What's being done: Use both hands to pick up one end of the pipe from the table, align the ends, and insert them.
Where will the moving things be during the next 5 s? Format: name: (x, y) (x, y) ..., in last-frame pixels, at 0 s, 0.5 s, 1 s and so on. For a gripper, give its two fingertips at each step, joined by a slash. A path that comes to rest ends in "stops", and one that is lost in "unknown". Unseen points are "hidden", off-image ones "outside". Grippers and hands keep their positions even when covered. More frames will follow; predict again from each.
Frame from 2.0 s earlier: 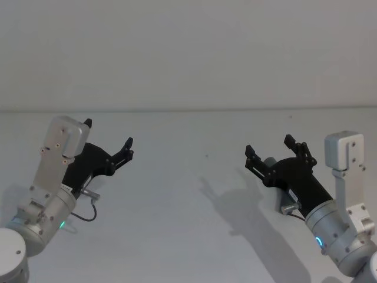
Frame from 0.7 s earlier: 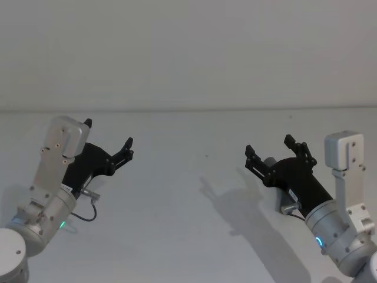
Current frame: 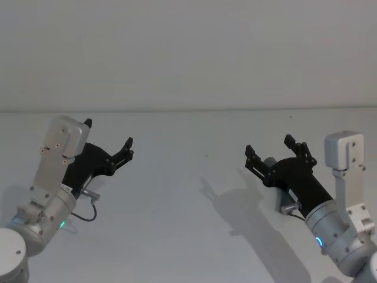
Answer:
robot's left gripper: (91, 121)/(130, 140) (91, 121)/(130, 140) (91, 121)/(130, 140) (91, 121)/(130, 140) (91, 124)/(129, 143) (78, 130)/(115, 151) (64, 134)/(100, 155) (54, 142)/(90, 160) (53, 148)/(87, 167) (54, 156)/(87, 173) (58, 157)/(89, 174)

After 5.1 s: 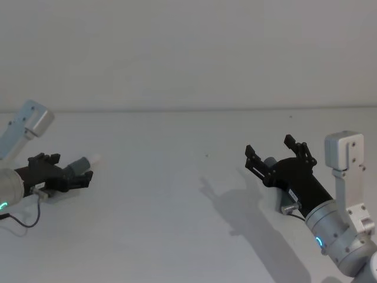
robot's left gripper: (60, 156)/(90, 174) (66, 156)/(94, 175) (65, 156)/(93, 175) (67, 155)/(95, 174) (68, 156)/(95, 175) (69, 158)/(96, 176) (69, 159)/(96, 177) (75, 162)/(91, 173) (77, 165)/(87, 171) stops

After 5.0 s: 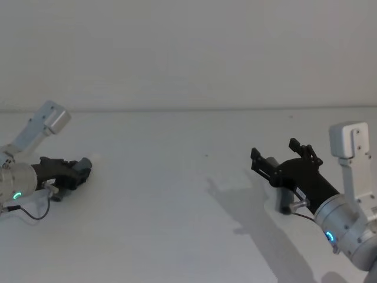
robot's right gripper: (254, 151)/(291, 140) (260, 162)/(295, 149) (265, 169)/(300, 157) (271, 173)/(306, 162) (271, 175)/(305, 165) (271, 173)/(304, 165) (269, 179)/(302, 171) (267, 181)/(300, 173) (266, 184)/(299, 176) (265, 186)/(298, 178) (268, 185)/(294, 178)

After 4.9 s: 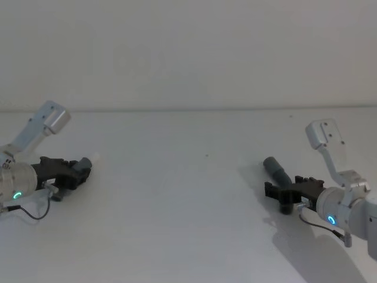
gray corrugated pipe with white connector: (74, 175) (74, 175) (74, 175) (74, 175) (74, 174) (74, 174) (76, 166) (80, 154) (86, 149) (97, 153) (107, 162)
gray corrugated pipe with socket: (282, 183) (280, 184) (281, 185) (281, 185) (281, 185) (281, 185) (278, 175) (273, 159) (262, 154) (249, 164) (240, 177)
robot's left gripper: (77, 165)/(87, 171) (77, 165)/(87, 171) (78, 165)/(87, 171) (77, 165)/(87, 171) (77, 165)/(87, 171) (77, 165)/(87, 171) (80, 155)/(89, 162) (86, 142)/(94, 150) (96, 137)/(103, 147) (111, 143)/(116, 154) (121, 152)/(124, 164)
robot's right gripper: (267, 185)/(296, 178) (275, 183)/(288, 180) (279, 183)/(285, 181) (279, 183)/(285, 181) (279, 183)/(285, 181) (279, 183)/(285, 181) (277, 177)/(284, 175) (270, 157)/(276, 154) (257, 153)/(263, 149) (245, 164)/(250, 158) (237, 184)/(240, 177)

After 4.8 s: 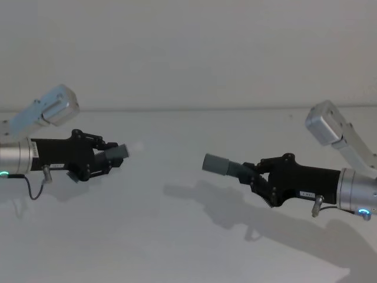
gray corrugated pipe with white connector: (104, 159) (113, 166) (123, 173) (133, 176) (140, 175) (142, 175) (144, 176) (146, 176) (147, 176) stops
gray corrugated pipe with socket: (242, 174) (238, 181) (234, 189) (232, 187) (232, 187) (234, 186) (235, 185) (234, 184) (232, 183) (231, 183) (229, 182)
robot's left gripper: (118, 149)/(121, 160) (126, 158)/(128, 170) (138, 165)/(139, 178) (149, 167)/(149, 180) (156, 167)/(156, 180) (158, 167)/(158, 181) (160, 168)/(160, 182) (162, 168)/(162, 182) (162, 168)/(162, 182) stops
robot's right gripper: (240, 176)/(243, 169) (236, 192)/(238, 184) (233, 191)/(236, 183) (232, 190)/(234, 182) (232, 190)/(234, 182) (234, 189)/(236, 182) (234, 188)/(237, 181) (233, 187)/(236, 180) (232, 187)/(234, 179) (230, 187)/(233, 179) (229, 184)/(232, 177)

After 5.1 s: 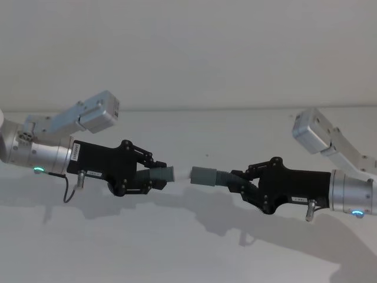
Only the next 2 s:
gray corrugated pipe with socket: (229, 182) (226, 180) (223, 179) stops
robot's right gripper: (229, 184)/(231, 176) (226, 183)/(228, 175) (223, 182)/(225, 174) stops

